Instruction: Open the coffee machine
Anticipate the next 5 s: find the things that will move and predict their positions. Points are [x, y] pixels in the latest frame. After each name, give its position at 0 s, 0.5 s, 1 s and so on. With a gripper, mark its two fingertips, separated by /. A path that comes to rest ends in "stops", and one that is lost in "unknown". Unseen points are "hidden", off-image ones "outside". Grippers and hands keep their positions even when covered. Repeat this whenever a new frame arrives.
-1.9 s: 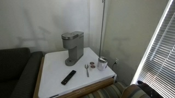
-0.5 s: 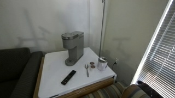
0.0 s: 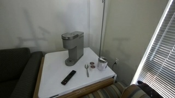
gripper: outside outside [35, 19]/[31, 19] [46, 23]/[40, 21] [44, 29]/[45, 25] [48, 35]/[50, 28] [47, 36]/[50, 29] [50, 44]/[54, 37] [56, 46]/[60, 41] [60, 44]/[61, 43] [62, 43]/[62, 43]

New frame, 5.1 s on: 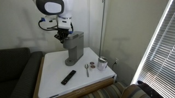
gripper: [62, 43]/[62, 43] [63, 43]/[63, 43] [65, 43]/[65, 43] [65, 41]/[65, 41] [65, 41]/[65, 41] [65, 38]/[65, 38] [64, 39]/[64, 39] [63, 40]/[63, 40] [65, 41]/[65, 41] [66, 41]/[66, 40] [67, 40]/[67, 40]

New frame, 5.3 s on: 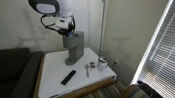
grey coffee machine lid: [70, 35] [70, 35] [70, 35] [70, 35] [70, 35] [70, 35] [70, 35] [70, 34] [70, 34] [70, 33] [71, 32]
gripper: [67, 36]/[67, 36] [68, 33]/[68, 33] [68, 34]/[68, 34] [66, 32]/[66, 32] [63, 33]/[63, 33] [65, 35]/[65, 35] [66, 34]/[66, 34] [66, 33]/[66, 33] [67, 31]/[67, 31] [68, 29]/[68, 29] [69, 27]/[69, 27]

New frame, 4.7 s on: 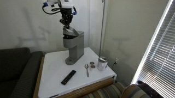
gripper: [68, 29]/[68, 29] [69, 26]/[69, 26] [70, 25]/[70, 25] [70, 25]/[70, 25] [71, 24]/[71, 24] [71, 24]/[71, 24] [72, 23]/[72, 23] [72, 23]/[72, 23] [73, 22]/[73, 22] [73, 22]/[73, 22] [72, 23]/[72, 23]

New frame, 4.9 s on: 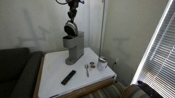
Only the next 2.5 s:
gripper: [72, 23]/[72, 23] [68, 24]/[68, 24] [63, 22]/[63, 22] [63, 20]/[63, 20] [63, 18]/[61, 17] [62, 17]/[58, 16]

